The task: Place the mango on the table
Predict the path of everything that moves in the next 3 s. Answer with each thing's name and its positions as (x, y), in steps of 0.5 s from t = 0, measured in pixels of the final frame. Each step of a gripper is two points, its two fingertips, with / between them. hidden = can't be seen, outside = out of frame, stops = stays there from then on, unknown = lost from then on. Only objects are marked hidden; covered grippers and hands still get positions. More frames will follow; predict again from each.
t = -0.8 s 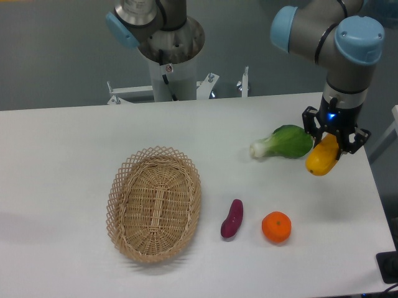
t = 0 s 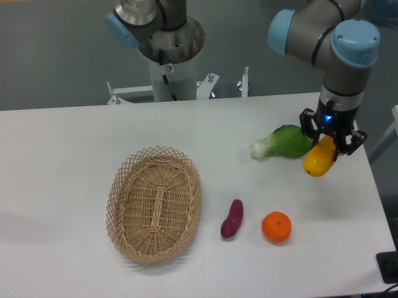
yellow mango: (321, 156) (309, 155) (287, 159) (253, 167) (238, 168) stops
gripper: (335, 156)/(316, 147) (323, 155)/(307, 146) (303, 156)/(289, 147) (261, 169)/(246, 162) (247, 168)/(231, 159) (266, 175)/(237, 161) (339, 164)/(301, 152)

